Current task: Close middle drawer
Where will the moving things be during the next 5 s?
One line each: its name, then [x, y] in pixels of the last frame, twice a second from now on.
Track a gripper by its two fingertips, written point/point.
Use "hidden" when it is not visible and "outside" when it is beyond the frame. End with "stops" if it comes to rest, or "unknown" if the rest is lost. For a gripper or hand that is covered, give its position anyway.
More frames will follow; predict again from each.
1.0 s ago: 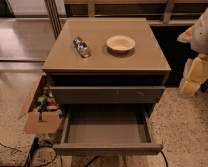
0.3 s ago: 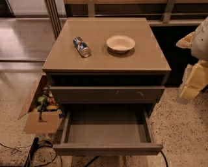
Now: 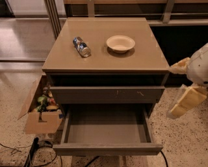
robot gripper: [169, 69]/[170, 116] [154, 109]/[152, 125] [148, 129]/[148, 131] [144, 130]/[144, 133] [140, 132]/[140, 135] [137, 138]/[137, 140] [136, 145]/[136, 148] [134, 148]/[134, 150] [130, 155]/[130, 157] [126, 158]/[126, 160] [125, 159]/[125, 161]

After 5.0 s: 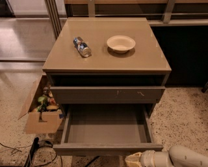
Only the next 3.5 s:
grey middle drawer: [108, 130] [108, 130] [108, 127] [108, 122] [108, 119] [108, 116] [108, 114] [108, 112]
robot gripper: [125, 159]/[125, 161] [124, 155]/[122, 162] [124, 146]/[119, 160] [125, 139]/[118, 155] [126, 135]/[119, 149] [126, 130]/[119, 142] [125, 125]/[118, 139] [125, 121]/[116, 137]

